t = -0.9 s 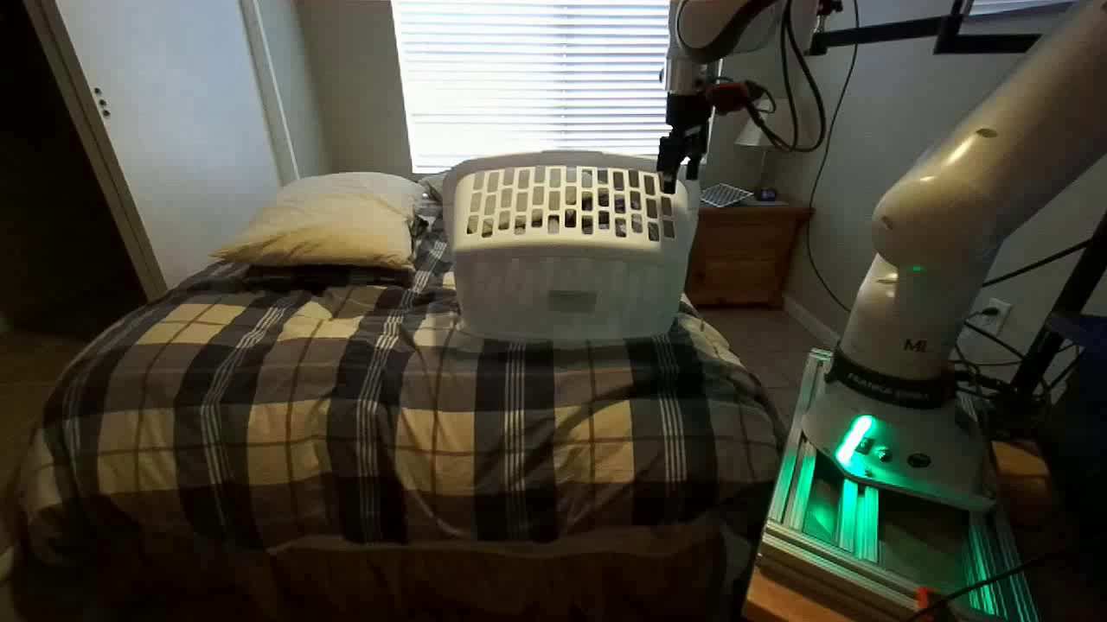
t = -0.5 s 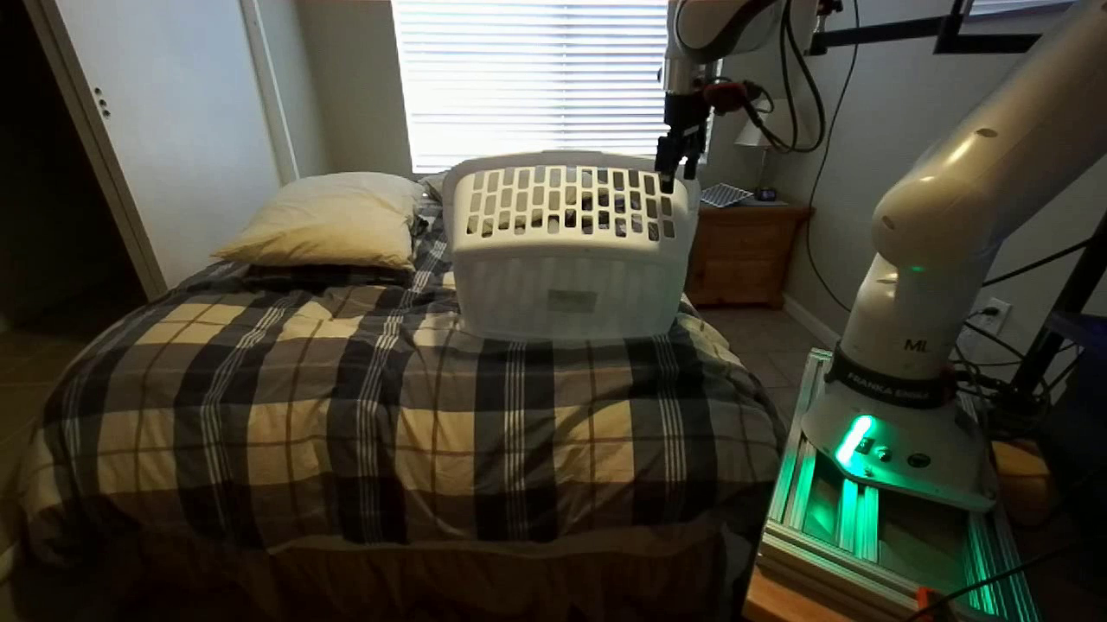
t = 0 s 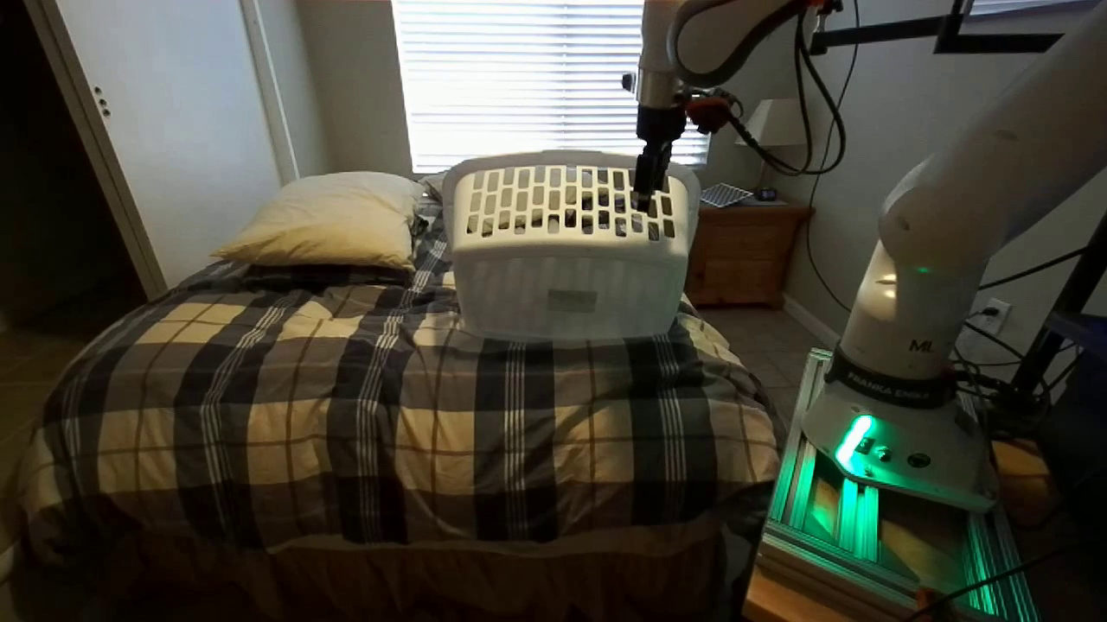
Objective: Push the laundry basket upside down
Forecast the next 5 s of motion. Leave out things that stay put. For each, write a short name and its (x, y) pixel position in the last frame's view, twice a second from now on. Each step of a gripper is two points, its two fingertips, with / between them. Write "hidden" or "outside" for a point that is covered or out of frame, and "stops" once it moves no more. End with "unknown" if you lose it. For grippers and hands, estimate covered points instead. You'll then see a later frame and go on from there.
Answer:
gripper: (656, 189)/(643, 210) (615, 211)/(613, 238) (581, 245)/(583, 258) (587, 258)/(587, 259) (585, 239)/(585, 239) (591, 214)/(591, 214) (595, 188)/(595, 189) (585, 183)/(585, 184) (572, 177)/(572, 177) (572, 174)/(571, 174) (562, 163)/(562, 163)

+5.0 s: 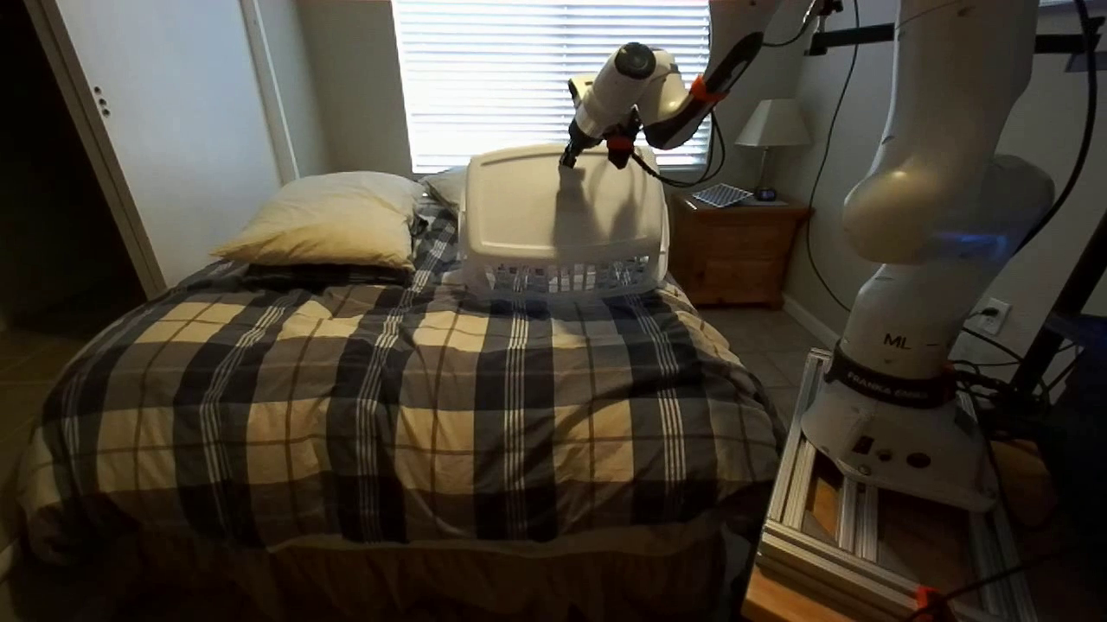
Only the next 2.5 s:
gripper: (562, 163)/(562, 163) (556, 166)/(556, 167) (559, 145)/(554, 152) (580, 125)/(560, 143) (592, 128)/(563, 146) (593, 130)/(563, 147)

